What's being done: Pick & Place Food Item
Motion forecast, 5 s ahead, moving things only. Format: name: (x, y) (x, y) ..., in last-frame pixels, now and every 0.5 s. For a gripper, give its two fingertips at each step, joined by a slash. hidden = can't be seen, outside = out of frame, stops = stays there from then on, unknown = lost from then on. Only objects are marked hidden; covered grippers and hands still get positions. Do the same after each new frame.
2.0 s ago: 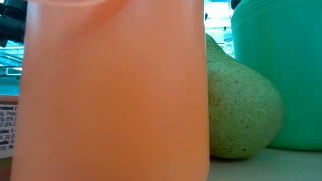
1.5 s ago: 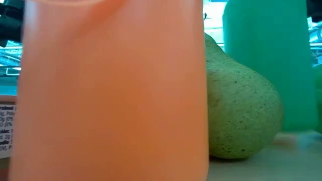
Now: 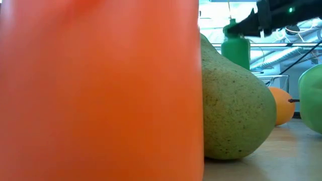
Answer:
green plastic bottle: (235, 56) (237, 71) (238, 84) (239, 84) (240, 84) (241, 84) stops
orange fruit: (274, 106) (274, 106) (274, 106) (274, 106) (274, 106) (274, 106) (274, 106) (274, 106) (286, 106) (296, 106) (294, 105)
right black gripper: (227, 31)/(230, 33) (228, 48)/(231, 48) (229, 61)/(231, 59) (227, 61)/(224, 55) (224, 60)/(217, 51) (227, 65)/(213, 54) (234, 98)/(214, 95) (240, 113)/(218, 112) (234, 113)/(215, 111) (222, 79)/(204, 72) (240, 44)/(260, 31)

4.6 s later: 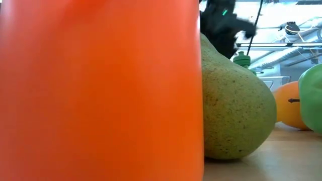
orange fruit: (297, 106) (293, 105) (293, 105) (294, 105) (295, 105) (294, 105) (295, 105) hidden (271, 106) (268, 106) hidden
green apple: (321, 99) (321, 99) (321, 99) (321, 99) (321, 99) (321, 99) (321, 99) (307, 100) (308, 100) (310, 100) (305, 101)
red food package: hidden hidden hidden hidden hidden hidden hidden hidden (321, 75) (289, 44) hidden
right black gripper: (219, 70)/(202, 63) (245, 37)/(274, 23) (281, 21)/(287, 12) (310, 9)/(298, 4) outside outside outside outside outside (289, 9)/(278, 4) (209, 17)/(206, 17)

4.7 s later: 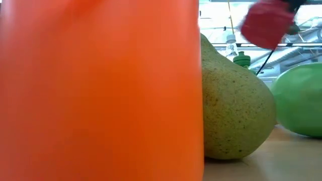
right black gripper: (289, 9)/(278, 4) (156, 23)/(158, 25) (156, 60)/(159, 62) (156, 61)/(160, 64) (160, 22)/(169, 30) (228, 4)/(234, 18) (241, 8)/(248, 34) (240, 22)/(251, 49) (239, 26)/(252, 53) (239, 23)/(252, 50) (238, 21)/(252, 48)

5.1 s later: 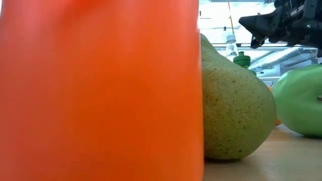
right black gripper: (238, 20)/(252, 48) (238, 21)/(251, 50) (237, 25)/(251, 54) (236, 31)/(250, 57) (233, 41)/(249, 60) (231, 45)/(246, 59) (206, 51)/(223, 58) (181, 64)/(196, 70) (182, 74)/(196, 82) (192, 84)/(204, 91) (200, 90)/(209, 95)

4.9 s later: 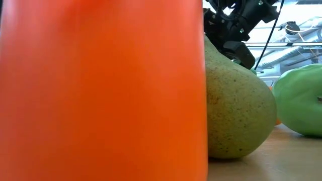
right black gripper: (201, 93)/(211, 98) (194, 78)/(201, 83) (174, 80)/(181, 85) (176, 95)/(183, 98) (170, 103)/(178, 106) (168, 102)/(179, 104) (176, 95)/(188, 98) (173, 94)/(184, 97) (170, 93)/(181, 96) (166, 96)/(176, 98) (164, 96)/(176, 98)

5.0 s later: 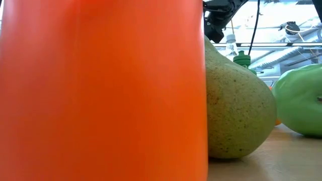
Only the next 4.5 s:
right black gripper: (164, 96)/(176, 98) (163, 75)/(179, 82) (170, 43)/(190, 56) (214, 37)/(238, 52) (215, 37)/(237, 52) stops

